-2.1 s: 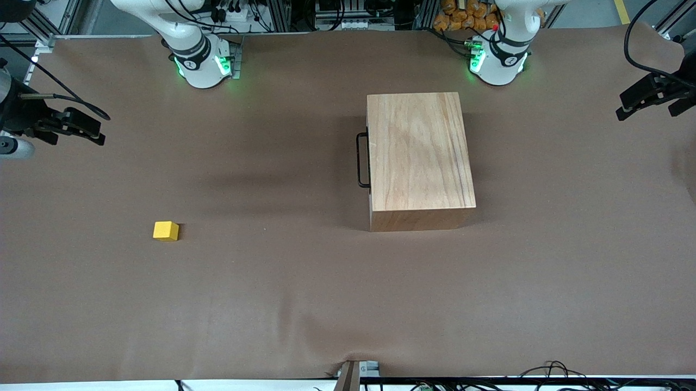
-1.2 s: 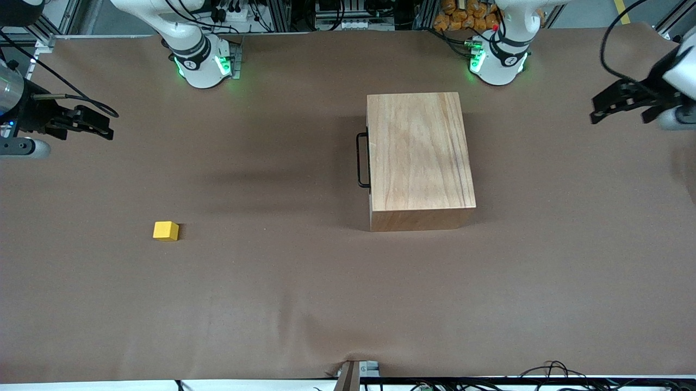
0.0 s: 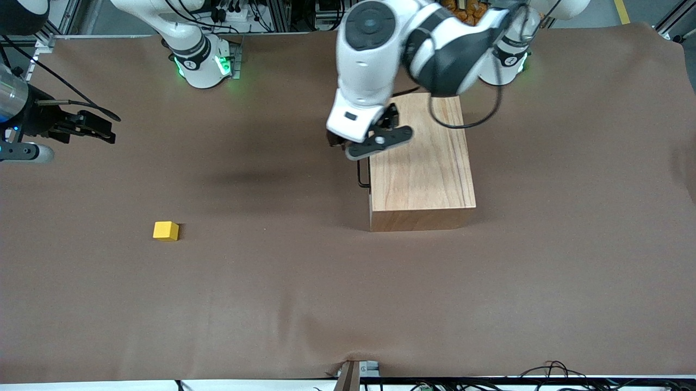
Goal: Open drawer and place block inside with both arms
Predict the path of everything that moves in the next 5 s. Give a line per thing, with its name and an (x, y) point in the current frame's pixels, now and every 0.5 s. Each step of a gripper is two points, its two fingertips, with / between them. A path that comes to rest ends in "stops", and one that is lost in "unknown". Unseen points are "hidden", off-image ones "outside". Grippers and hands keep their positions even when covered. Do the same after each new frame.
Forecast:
wooden drawer with black handle: (413, 161) (413, 161) (413, 161) (413, 161) (413, 161) (410, 161) (399, 161) (392, 161) (386, 161) (379, 162) (369, 162)
robot's left gripper: (342, 146)/(378, 134) (322, 152)/(354, 142) (334, 158)/(363, 150) (336, 162)/(363, 154) (332, 167)/(359, 160) (327, 169)/(355, 163) (315, 168)/(343, 164) (306, 167)/(335, 164) (301, 167)/(331, 165) (293, 166)/(322, 165) (283, 165)/(313, 165)
robot's right gripper: (71, 139)/(113, 139) (71, 143)/(113, 142) (70, 146)/(112, 146) (69, 147)/(111, 146) (53, 149)/(95, 151) (52, 162)/(94, 164) (69, 185)/(110, 186) (91, 198)/(129, 199) (86, 203)/(122, 206) (88, 204)/(124, 207) (90, 220)/(125, 222)

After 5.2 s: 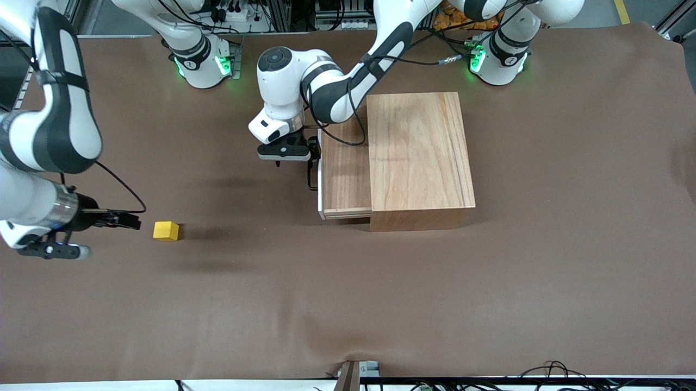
yellow block: (166, 230) (166, 230) (166, 230) (166, 230) (167, 231) (168, 232) (162, 228) (193, 213) (271, 182) hidden hidden
robot's left gripper: (278, 163)/(308, 164) (276, 146)/(310, 145) (337, 147)/(375, 138) (409, 132)/(450, 119) (496, 131)/(539, 116) (567, 123)/(617, 118) (611, 111)/(663, 110) (621, 116)/(672, 118) (585, 129)/(634, 132) stops
robot's right gripper: (105, 223)/(139, 225) (130, 233)/(161, 231) (141, 235)/(170, 233) (146, 234)/(175, 233) (151, 232)/(179, 231) (159, 233)/(175, 233) (150, 228)/(166, 229) (168, 219)/(187, 218) (262, 182)/(282, 177) (316, 160)/(336, 155) (333, 154)/(352, 150)

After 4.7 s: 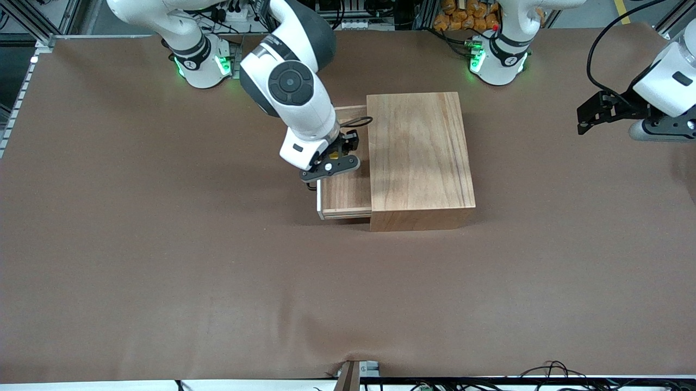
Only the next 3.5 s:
robot's left gripper: (581, 131)/(630, 133) (586, 132)/(635, 133) (591, 132)/(640, 132) (600, 130)/(649, 129) (597, 127)/(646, 126) (598, 124)/(646, 122) (596, 122)/(644, 120) (594, 116)/(642, 114)
robot's right gripper: (326, 159)/(345, 153) (334, 153)/(353, 150) (325, 157)/(356, 152) (301, 172)/(336, 170) (219, 205)/(257, 201) (94, 175)/(138, 173) (28, 139)/(76, 139) (19, 139)/(67, 139)

